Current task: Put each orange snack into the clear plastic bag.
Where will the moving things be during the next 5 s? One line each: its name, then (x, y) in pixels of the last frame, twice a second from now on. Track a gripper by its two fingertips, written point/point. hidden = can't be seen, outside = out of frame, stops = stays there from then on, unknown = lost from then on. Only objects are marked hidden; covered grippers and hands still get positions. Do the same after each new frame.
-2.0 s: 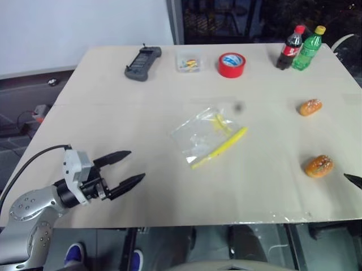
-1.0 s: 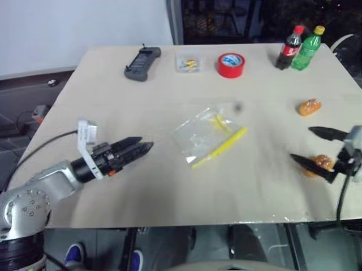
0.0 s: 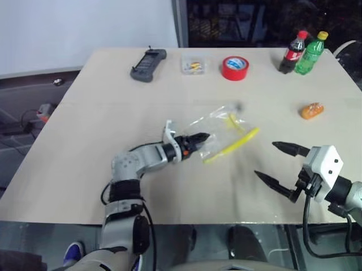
clear plastic bag with yellow zipper: (220, 133) (227, 127) (217, 113) (209, 113) (201, 113) (195, 110) (192, 110) (190, 109) (190, 107) (190, 105) (189, 104)
orange bread roll with sesame: hidden (320, 168) (317, 165) (315, 163) (313, 160) (312, 159) (309, 159) stops
orange bread roll with white topping: (312, 111) (311, 112) (307, 108) (303, 106) (299, 104) (299, 104) (297, 103) stops
left gripper: (210, 134)/(204, 142) (215, 132)/(214, 133) (206, 115)/(205, 117) (188, 109)/(191, 113) (170, 103)/(178, 108) (192, 119)/(200, 131) (188, 121)/(195, 129) (191, 121)/(195, 126) (188, 119)/(191, 125) (184, 116)/(188, 127) (182, 118)/(185, 129)
right gripper: (254, 171)/(271, 143) (241, 159)/(259, 134) (231, 134)/(244, 113) (229, 119)/(238, 104) (227, 103)/(233, 94) (218, 100)/(221, 98) (215, 102)/(217, 99) (214, 102)/(217, 99) (215, 103)/(217, 100) stops

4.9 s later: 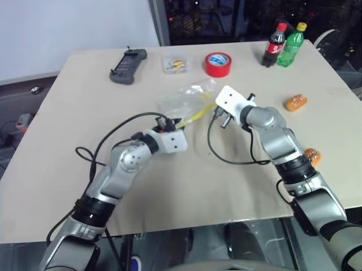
clear plastic bag with yellow zipper: (188, 103) (190, 108) (191, 114) (193, 115) (193, 115) (195, 114) (198, 112) (201, 112) (203, 114) (201, 114) (201, 118)
left gripper: (182, 119)/(185, 128) (183, 117)/(187, 133) (187, 125)/(192, 145) (192, 125)/(198, 142) (194, 123)/(202, 140) (192, 123)/(197, 135) (189, 122)/(191, 129) (188, 122)/(189, 126) (190, 124)/(191, 127) (186, 124)/(187, 127) (187, 131)/(188, 134)
right gripper: (216, 104)/(218, 102) (216, 104)/(218, 101) (216, 103)/(218, 101) (216, 103)/(218, 100) (217, 103)/(219, 100) (221, 108)/(223, 105) (226, 114)/(227, 112) (218, 118)/(220, 116) (208, 120)/(210, 118) (210, 123)/(212, 121) (212, 125)/(214, 122)

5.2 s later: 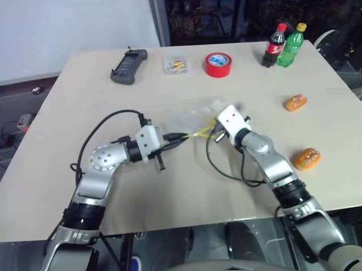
clear plastic bag with yellow zipper: (201, 120) (202, 116) (207, 108) (212, 108) (215, 109) (211, 112) (204, 115) (204, 117) (205, 120) (206, 119) (208, 118)
orange bread roll with sesame: (308, 159) (308, 159) (308, 159) (308, 159) (292, 149) (252, 131) (228, 128) (230, 133) (221, 128) (212, 123) (212, 121)
left gripper: (188, 134)/(189, 137) (188, 129)/(189, 132) (194, 119)/(195, 122) (200, 119)/(201, 122) (202, 120)/(203, 123) (200, 123)/(201, 126) (196, 125)/(197, 128) (193, 126)/(194, 129) (193, 130)/(194, 133) (190, 124)/(191, 127) (190, 122)/(191, 125)
right gripper: (213, 126)/(215, 123) (216, 127)/(224, 115) (260, 125)/(298, 114) (294, 145)/(321, 150) (283, 146)/(299, 148) (248, 132)/(256, 127) (224, 128)/(231, 126) (226, 133)/(233, 130) (222, 126)/(233, 120) (220, 119)/(236, 110) (279, 97)/(307, 101)

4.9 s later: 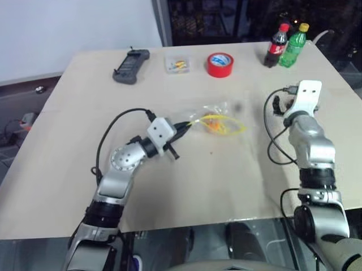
clear plastic bag with yellow zipper: (208, 119) (208, 118) (205, 119) (203, 121) (201, 123) (196, 125) (188, 128) (192, 125) (191, 125) stops
orange bread roll with sesame: (212, 121) (212, 121) (209, 121) (208, 122) (208, 123) (200, 124) (184, 122) (188, 118) (184, 122) (183, 124) (179, 125)
orange bread roll with white topping: (298, 103) (294, 102) (294, 102) (271, 111) (243, 124) (217, 133) (195, 132) (208, 123) (197, 127) (193, 128) (190, 126)
left gripper: (190, 122)/(191, 125) (191, 124)/(192, 126) (189, 125)/(191, 128) (190, 129)/(191, 132) (190, 134)/(191, 138) (190, 142)/(191, 145) (190, 144)/(191, 147) (188, 146)/(189, 148) (183, 141)/(185, 144) (177, 136)/(179, 139) (174, 133)/(175, 136)
right gripper: (277, 96)/(308, 100) (284, 100)/(305, 106) (287, 101)/(301, 105) (267, 112)/(278, 114) (244, 127)/(250, 126) (220, 138)/(225, 135) (200, 138)/(204, 133) (211, 129)/(215, 126) (204, 135)/(210, 127) (204, 135)/(211, 123) (219, 123)/(224, 110)

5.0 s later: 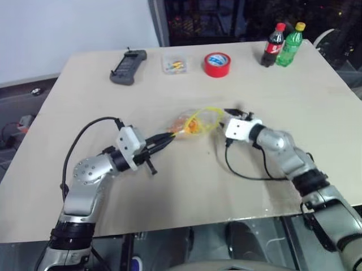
clear plastic bag with yellow zipper: (191, 123) (189, 125) (198, 109) (214, 95) (212, 123) (212, 123) (212, 123) (212, 122) (212, 122) (217, 113) (227, 97)
orange bread roll with sesame: (179, 125) (182, 124) (195, 112) (211, 101) (205, 121) (205, 120) (204, 120) (203, 120) (203, 121) (209, 117) (223, 106)
orange bread roll with white topping: (190, 126) (183, 132) (202, 114) (228, 96) (219, 121) (218, 120) (217, 120) (216, 120) (216, 120) (224, 114) (239, 104)
left gripper: (174, 133)/(175, 136) (173, 139)/(175, 142) (179, 112)/(180, 115) (187, 86)/(189, 90) (188, 127)/(189, 130) (192, 128)/(192, 132) (192, 128)/(192, 132) (192, 127)/(193, 131) (193, 126)/(194, 130) (195, 109)/(196, 112) (200, 82)/(202, 89)
right gripper: (219, 123)/(224, 110) (218, 125)/(215, 110) (229, 98)/(228, 94) (250, 86)/(251, 77) (244, 140)/(250, 124) (192, 133)/(193, 120) (195, 131)/(194, 125) (202, 128)/(202, 124) (212, 125)/(212, 121) (252, 107)/(253, 103) (270, 85)/(272, 79)

